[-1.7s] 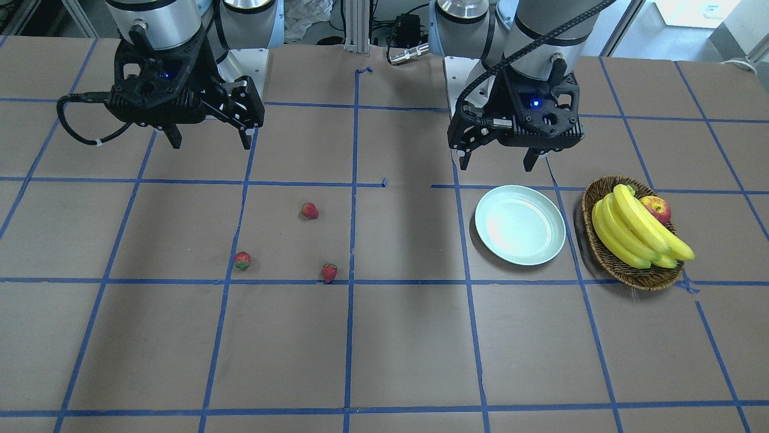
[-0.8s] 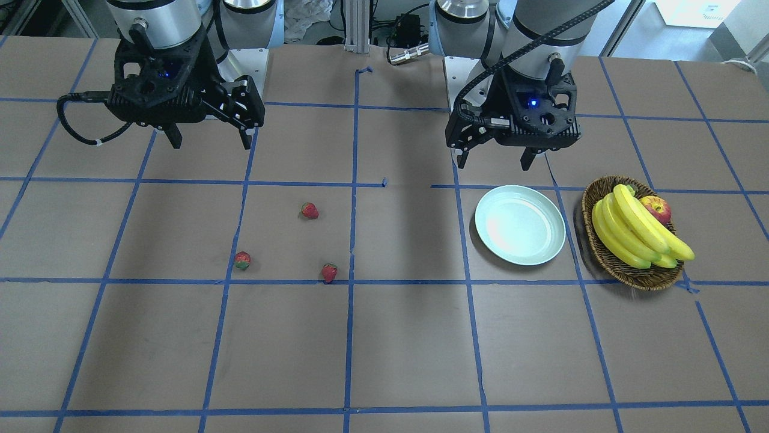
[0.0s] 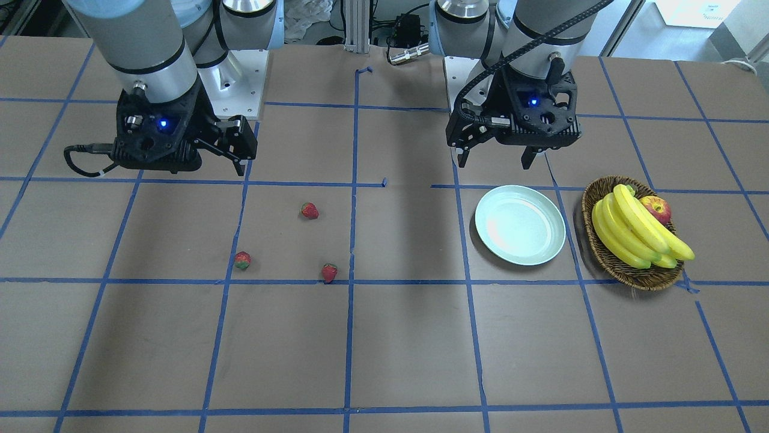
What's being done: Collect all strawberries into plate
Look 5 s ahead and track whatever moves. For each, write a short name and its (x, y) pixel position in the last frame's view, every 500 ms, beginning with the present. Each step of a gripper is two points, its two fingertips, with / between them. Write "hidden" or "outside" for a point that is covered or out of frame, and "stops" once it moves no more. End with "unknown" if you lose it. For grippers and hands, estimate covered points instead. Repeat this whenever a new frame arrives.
red strawberry: (243, 260) (243, 260) (243, 260) (243, 260) (243, 260) (243, 260) hidden hidden hidden (375, 250) (375, 250)
robot's right gripper: (239, 180)/(179, 177) (245, 235)/(192, 232) (259, 261)/(212, 259) (264, 257)/(221, 256) (251, 260)/(232, 259) (250, 269)/(234, 268) (313, 258)/(297, 258) (374, 240)/(359, 240) (385, 238)/(363, 239) (379, 242)/(337, 242) (358, 254)/(315, 255)

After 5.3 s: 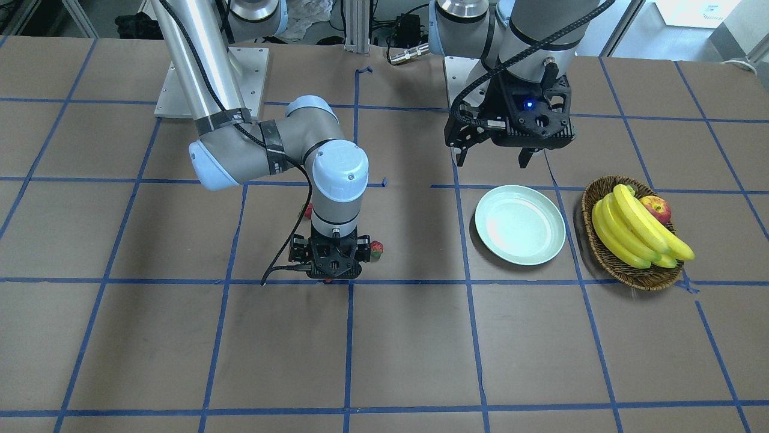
red strawberry: (329, 273) hidden hidden hidden hidden hidden (411, 240) (417, 244) stops
robot's right gripper: (349, 268)/(307, 267) (342, 278)/(304, 277) (329, 274)/(314, 273) (333, 278)/(318, 277) (382, 252)/(368, 251) (412, 235)/(399, 234) (422, 236)/(391, 236) (408, 228)/(367, 228) (349, 221)/(308, 216) (318, 217)/(279, 207) (326, 225)/(288, 216)

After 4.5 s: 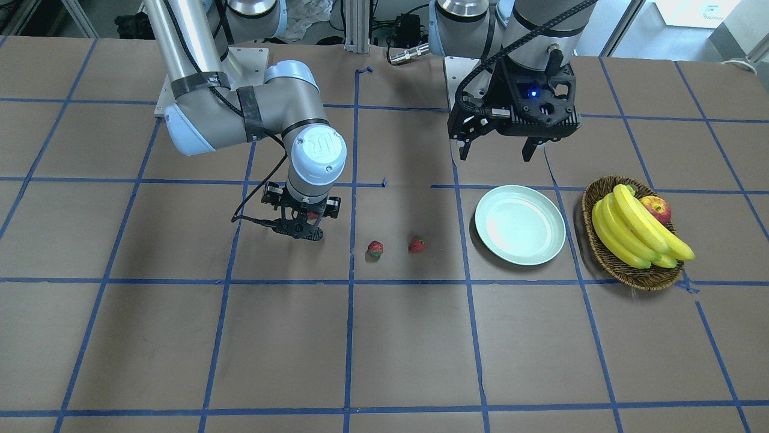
red strawberry: (309, 210) (309, 210) (309, 210) (312, 211) (331, 214) hidden hidden hidden (396, 218) stops
robot's right gripper: (318, 217)/(279, 207) (326, 225)/(288, 216) (324, 219)/(289, 209) (318, 216)/(302, 212) (341, 223)/(324, 220) (395, 215)/(378, 215) (407, 215)/(384, 217) (392, 208)/(350, 208) (308, 185)/(256, 183) (250, 176)/(190, 168) (243, 160)/(182, 156)

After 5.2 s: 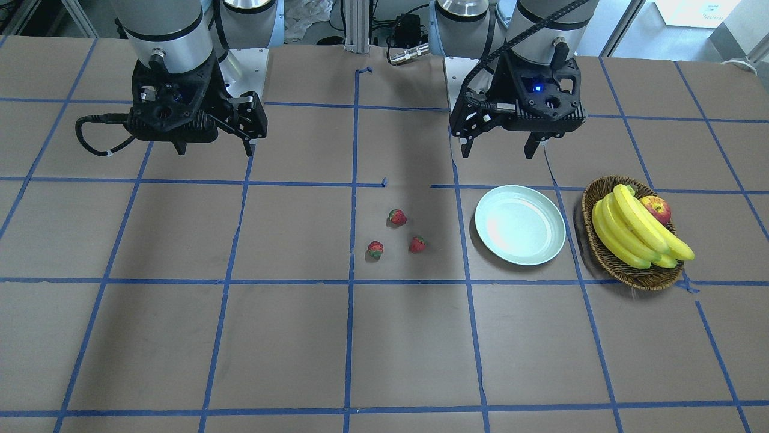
red strawberry: (417, 244) (417, 244) (417, 244) (417, 244) (417, 244) (417, 244) (417, 244) hidden hidden hidden (490, 224)
robot's left gripper: (525, 154)/(467, 154) (525, 154)/(468, 155) (528, 154)/(469, 154) (528, 151)/(469, 151) (512, 170)/(457, 170) (471, 221)/(427, 221) (445, 240)/(411, 240) (437, 245)/(408, 246) (436, 247)/(422, 247) (491, 233)/(477, 233) (504, 220)/(484, 220)

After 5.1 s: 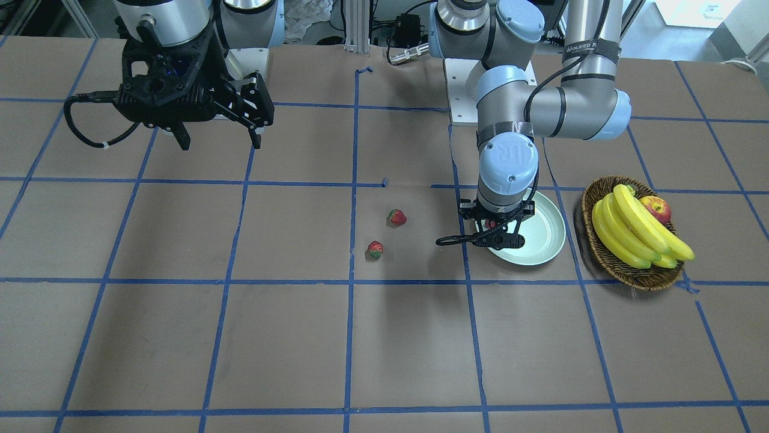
red strawberry: (490, 224) (501, 211) (511, 200) (511, 200) hidden hidden hidden hidden (511, 200) stops
red strawberry: (396, 218) hidden hidden (396, 218) (437, 218) (481, 218) (500, 217) (505, 217) stops
robot's left gripper: (503, 220)/(481, 220) (458, 219)/(417, 221) (420, 215)/(382, 217) (414, 220)/(386, 222) (420, 223)/(404, 223) (491, 220)/(475, 219) (509, 217)/(482, 215) (468, 231)/(427, 233) (412, 244)/(372, 248) (397, 248)/(363, 252) (391, 251)/(376, 251)

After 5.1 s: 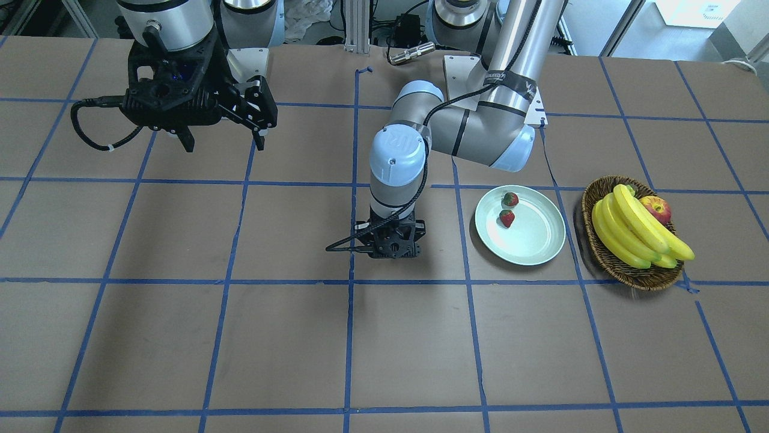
robot's left gripper: (397, 250)/(382, 251) (481, 235)/(465, 236) (519, 220)/(503, 219) (533, 226)/(493, 225) (510, 211)/(459, 207) (513, 165)/(453, 156) (528, 152)/(467, 146) (532, 153)/(471, 148) stops
robot's right gripper: (260, 146)/(195, 148) (259, 146)/(194, 147) (259, 146)/(195, 147) (259, 146)/(195, 147) (259, 146)/(195, 147) (256, 147)/(191, 147) (246, 148)/(181, 148) (237, 149)/(170, 148) stops

